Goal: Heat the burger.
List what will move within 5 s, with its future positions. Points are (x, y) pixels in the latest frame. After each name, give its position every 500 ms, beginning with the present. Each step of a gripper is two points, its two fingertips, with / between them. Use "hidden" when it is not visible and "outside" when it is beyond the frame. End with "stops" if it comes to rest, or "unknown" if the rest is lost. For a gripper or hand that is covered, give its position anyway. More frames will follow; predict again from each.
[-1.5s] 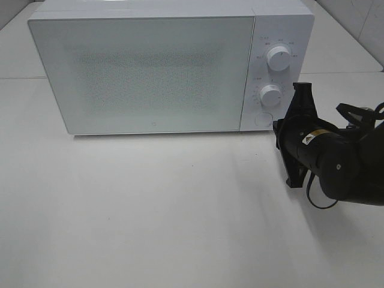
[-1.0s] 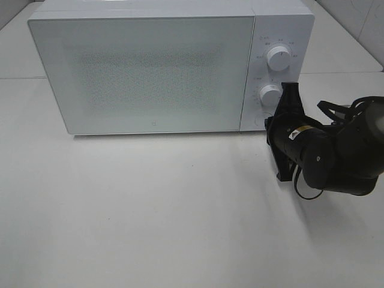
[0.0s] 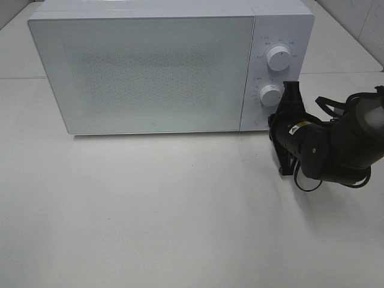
white microwave door: (147, 75) (147, 75) (147, 75) (145, 83) (119, 119) (110, 124) (102, 129) (98, 131) stops
right gripper: (271, 117)/(271, 122) (266, 117)/(266, 121) (261, 117)/(262, 121) (259, 117)/(260, 121) (258, 117)/(259, 121) (259, 117)/(259, 121) (259, 117)/(260, 121) (260, 115)/(261, 120) (268, 116)/(268, 121) (271, 120)/(272, 125) (271, 125)/(274, 131)

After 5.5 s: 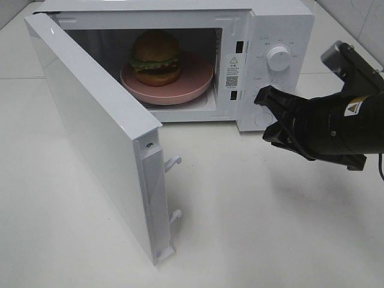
right gripper: (264, 135)/(268, 139) (237, 137)/(239, 143) (254, 161)/(259, 167) (255, 153)/(258, 159) (256, 144)/(258, 151) (257, 135)/(258, 143) (229, 114)/(230, 128) (204, 97)/(204, 116) (189, 95)/(188, 115) (181, 92)/(180, 114) (179, 89)/(179, 109)

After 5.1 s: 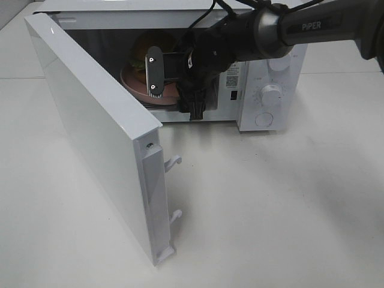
white microwave door: (98, 131) (98, 131) (98, 131) (98, 131) (98, 131) (98, 131) (98, 131) (95, 133) (92, 135) stops
pink plate: (167, 78) (166, 78) (163, 79) (164, 80) (165, 82) (165, 84) (165, 88) (173, 94) (183, 101) (208, 109) (239, 114)
burger with lettuce: (155, 58) (155, 58) (154, 59) (152, 61) (151, 63) (150, 67) (147, 74) (153, 78) (160, 81) (184, 84) (213, 84)
right gripper: (178, 88)/(178, 107) (174, 87)/(174, 104) (155, 96)/(155, 109) (158, 98)/(158, 109) (162, 101)/(162, 109) (167, 104)/(167, 111) (174, 110)/(174, 117) (185, 119)/(185, 126) (198, 129)/(198, 137) (224, 142)/(224, 149) (256, 152)/(257, 161)

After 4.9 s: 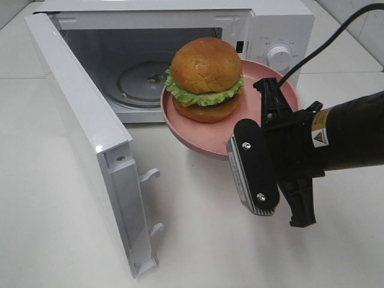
pink plate: (230, 109) (274, 133) (332, 125) (383, 146) hidden hidden hidden hidden hidden hidden hidden
burger with lettuce: (205, 80) (246, 100) (305, 85) (378, 111) hidden hidden hidden hidden hidden hidden hidden
right gripper: (250, 145)/(250, 153) (280, 181)/(283, 194) (331, 174)/(332, 189) (383, 195)/(383, 209) outside outside (383, 201)/(383, 211) (383, 204)/(383, 214) (382, 210)/(382, 219) (382, 213)/(380, 222) (377, 216)/(359, 228)

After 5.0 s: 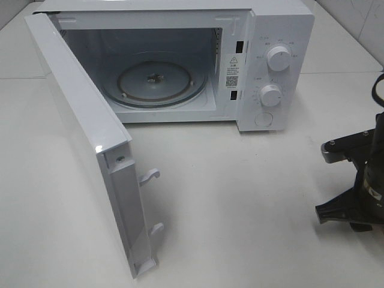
right gripper: (377, 216)/(359, 228) (357, 162)/(348, 179) outside outside outside outside outside outside outside outside outside

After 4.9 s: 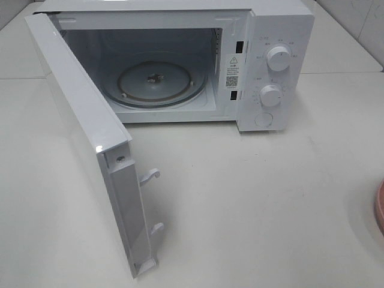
white microwave door: (91, 136) (91, 136) (91, 136) (91, 136) (91, 136) (138, 101) (144, 85) (146, 78) stops
left gripper: outside outside outside outside (33, 82)/(36, 89) (83, 87)/(86, 93) (113, 79)/(115, 85) (146, 78)/(149, 84) (182, 79)/(184, 85) (209, 75)/(211, 80) (219, 64)/(221, 69)

